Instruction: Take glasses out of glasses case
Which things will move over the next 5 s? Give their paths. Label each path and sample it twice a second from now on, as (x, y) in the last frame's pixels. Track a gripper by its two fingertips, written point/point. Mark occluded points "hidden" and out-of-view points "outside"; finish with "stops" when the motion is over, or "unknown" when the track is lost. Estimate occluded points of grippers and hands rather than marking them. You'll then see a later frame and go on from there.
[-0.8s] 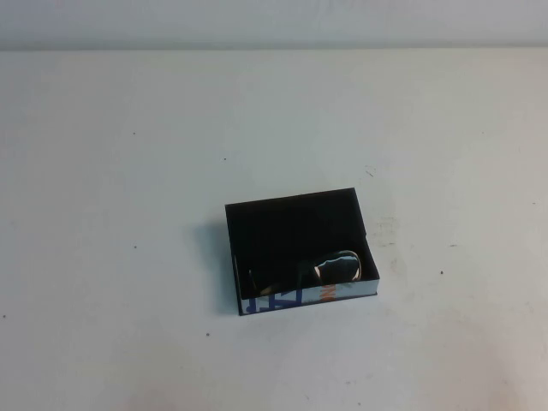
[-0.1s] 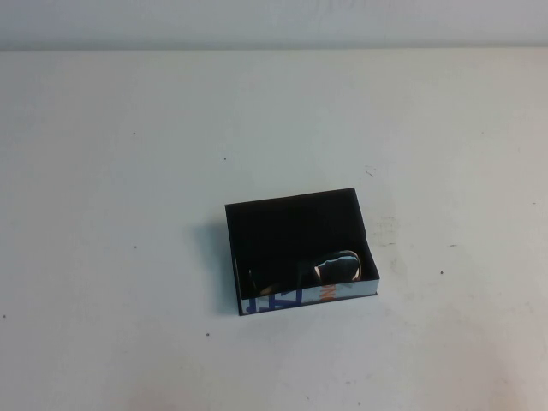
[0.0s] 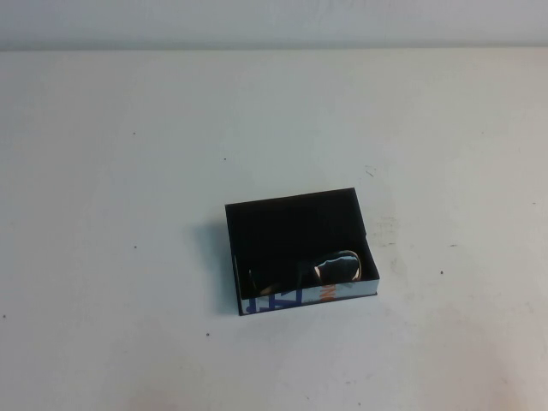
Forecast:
robot's right gripper: outside outside outside outside outside (409, 229)/(422, 190) (342, 275)/(336, 258) (300, 256)/(299, 243) (304, 279)/(300, 251) (305, 288)/(302, 262) (306, 287)/(303, 265)

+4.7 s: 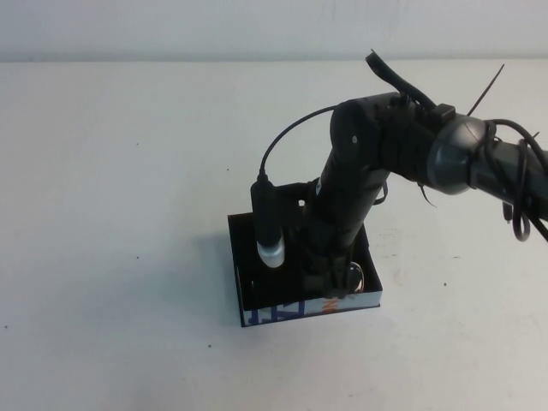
black-framed glasses: (307, 284) (309, 284) (310, 284) (366, 253) (423, 221) (511, 282) (503, 290) (502, 286) stops
robot's right gripper: (307, 287)/(303, 265) (306, 288)/(303, 266) (305, 284)/(304, 279) (311, 248)/(310, 242) (416, 226)/(421, 224) (509, 284)/(515, 285) (498, 286)/(506, 287) (478, 277)/(516, 283) (531, 249)/outside outside outside

